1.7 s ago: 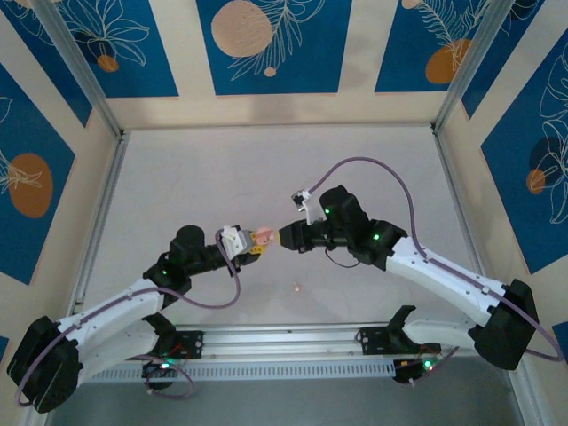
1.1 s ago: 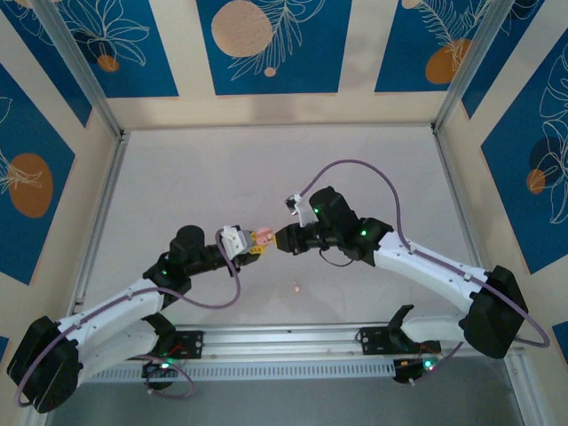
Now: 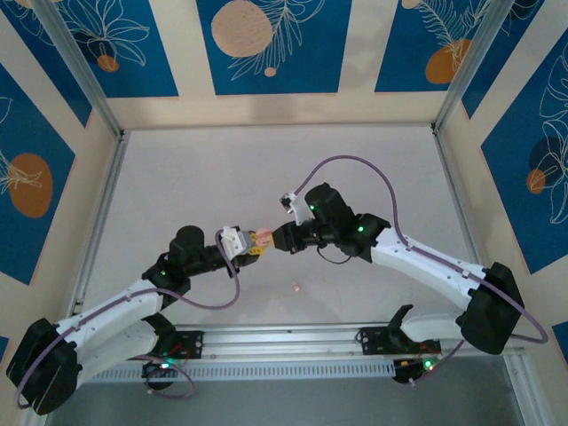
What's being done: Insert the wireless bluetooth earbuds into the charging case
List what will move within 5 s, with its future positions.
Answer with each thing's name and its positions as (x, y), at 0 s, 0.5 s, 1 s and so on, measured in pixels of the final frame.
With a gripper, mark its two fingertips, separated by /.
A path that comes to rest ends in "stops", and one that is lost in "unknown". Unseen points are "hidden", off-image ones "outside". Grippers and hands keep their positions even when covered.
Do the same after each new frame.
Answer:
pink charging case: (263, 237) (262, 240) (260, 241) (258, 240) (257, 240) (255, 240) stops
robot's left gripper: (263, 242)/(264, 246) (262, 243)/(264, 248) (260, 247)/(262, 251) (259, 245)/(261, 249) (257, 245)/(259, 250) (255, 245)/(257, 250) (253, 246)/(255, 250) stops
robot's right gripper: (272, 239)/(274, 238) (280, 242)/(287, 240) (296, 288)/(303, 288) (285, 294)/(294, 294) (291, 284)/(301, 284) (285, 278)/(294, 277) (278, 284)/(284, 283) (279, 281)/(289, 280) (292, 297)/(304, 297) (285, 291)/(296, 291) (284, 281)/(295, 281)

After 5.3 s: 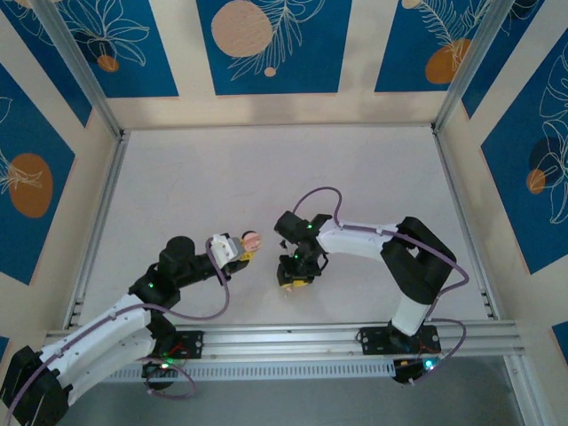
pink charging case: (252, 241) (251, 241) (251, 241) (258, 243) (271, 248) (276, 251) (279, 250) (280, 249) (280, 247) stops
robot's left gripper: (251, 247)/(253, 251) (250, 247)/(253, 252) (250, 248)/(252, 252) (258, 250)/(260, 254) (270, 253)/(272, 257) (277, 256)/(278, 260) (281, 254)/(282, 258) (282, 252)/(283, 255) stops
robot's right gripper: (285, 285)/(295, 284) (286, 288)/(294, 288) (286, 285)/(290, 285) (293, 270)/(297, 270) (298, 252)/(302, 251) (291, 242)/(294, 241) (284, 243)/(287, 241) (286, 243)/(289, 242) (286, 246)/(289, 243) (285, 249)/(289, 246) (281, 254)/(289, 247)

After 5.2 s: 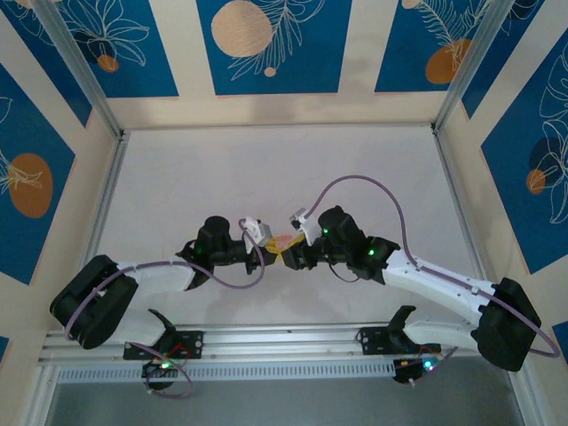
pink earbud: hidden hidden (292, 246) (287, 246) (284, 246) (282, 245) (279, 244) hidden hidden hidden hidden
robot's right gripper: (281, 253)/(290, 245) (287, 244)/(296, 236) (294, 245)/(298, 243) (289, 244)/(291, 243) (286, 244)/(288, 243) (282, 245)/(284, 245) (281, 243)/(283, 242) (282, 237)/(285, 236) (276, 243)/(278, 242) (279, 236)/(284, 232) (280, 234)/(286, 231)

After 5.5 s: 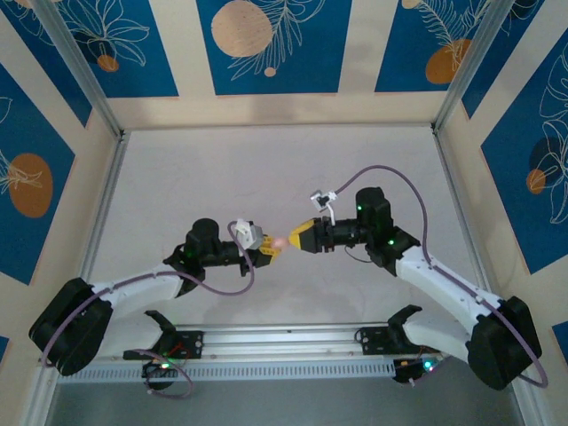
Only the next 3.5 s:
pink charging case: (280, 243) (290, 227) (294, 225) (294, 237) stops
robot's left gripper: (278, 246)/(279, 251) (288, 231)/(290, 234) (294, 231)/(297, 232) (291, 237)/(299, 239) (238, 205)/(266, 213) (158, 221)/(194, 221) (174, 216)/(205, 220) (162, 199)/(194, 200)
robot's right gripper: (290, 238)/(292, 234) (314, 223)/(321, 224) (319, 224)/(327, 226) (320, 224)/(328, 226) (332, 212)/(357, 217) (373, 202)/(402, 209) (363, 198)/(390, 200) (357, 201)/(384, 200)

